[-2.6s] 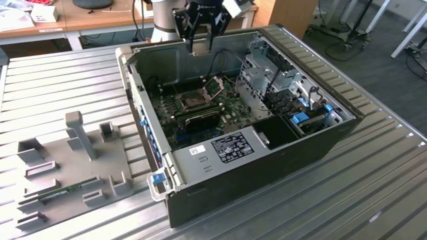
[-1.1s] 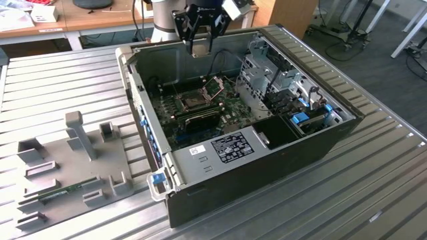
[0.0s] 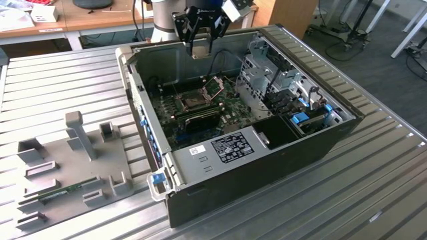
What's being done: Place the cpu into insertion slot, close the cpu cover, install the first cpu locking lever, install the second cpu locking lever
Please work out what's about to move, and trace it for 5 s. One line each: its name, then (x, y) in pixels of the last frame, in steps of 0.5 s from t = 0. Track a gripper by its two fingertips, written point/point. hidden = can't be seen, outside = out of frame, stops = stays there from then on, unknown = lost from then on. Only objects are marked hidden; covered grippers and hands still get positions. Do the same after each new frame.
gripper: (206, 52)/(190, 55) (206, 53)/(190, 56) (206, 53)/(190, 56) (206, 54)/(190, 57) (206, 54)/(190, 57) (206, 54)/(190, 57) (206, 54)/(190, 57) (206, 56)/(190, 59) (206, 57)/(190, 60) (206, 59)/(190, 62) (206, 61)/(190, 64)

